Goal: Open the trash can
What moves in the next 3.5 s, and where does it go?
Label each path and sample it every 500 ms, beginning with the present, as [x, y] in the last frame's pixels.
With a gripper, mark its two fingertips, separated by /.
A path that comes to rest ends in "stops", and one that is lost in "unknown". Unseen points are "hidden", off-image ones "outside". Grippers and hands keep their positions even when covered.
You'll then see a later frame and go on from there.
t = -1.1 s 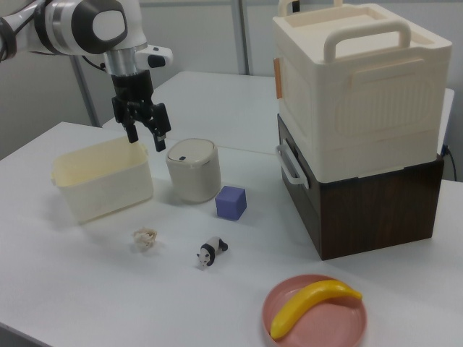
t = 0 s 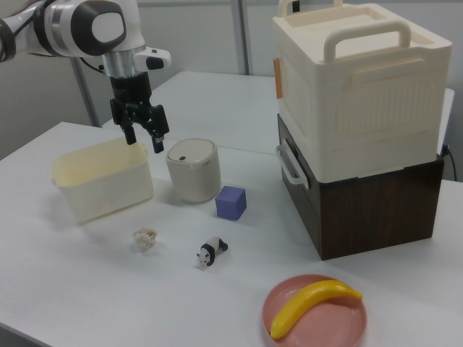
small white trash can: [194, 171] [194, 171] [194, 171] [194, 171] [194, 170] [194, 169] [194, 164] [194, 160]
black robot gripper: [131, 142]/[158, 151] [143, 135]/[168, 143] [155, 131]/[176, 139] [165, 142]/[180, 150] [172, 149]/[183, 158] [169, 147]/[181, 156] [158, 145]/[176, 153] [150, 145]/[172, 150]

